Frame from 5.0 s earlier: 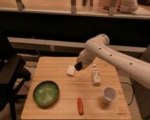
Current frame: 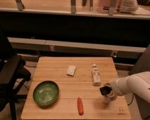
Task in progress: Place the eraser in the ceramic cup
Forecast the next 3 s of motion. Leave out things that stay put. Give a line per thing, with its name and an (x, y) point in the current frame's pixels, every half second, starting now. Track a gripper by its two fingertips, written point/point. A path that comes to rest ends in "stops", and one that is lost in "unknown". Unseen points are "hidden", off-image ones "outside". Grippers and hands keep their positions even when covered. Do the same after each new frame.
robot's right gripper: (107, 90)/(107, 89) (108, 90)/(108, 89) (109, 91)/(108, 88) (110, 90)/(109, 88) (111, 91)/(109, 86) (111, 92)/(109, 85) (114, 99)/(108, 80)

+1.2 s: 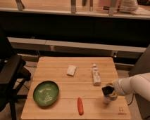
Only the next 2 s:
robot's right gripper: (109, 90)/(109, 89) (110, 91)/(109, 87) (111, 92)/(109, 86) (112, 95)/(108, 83) (115, 100)/(108, 80)

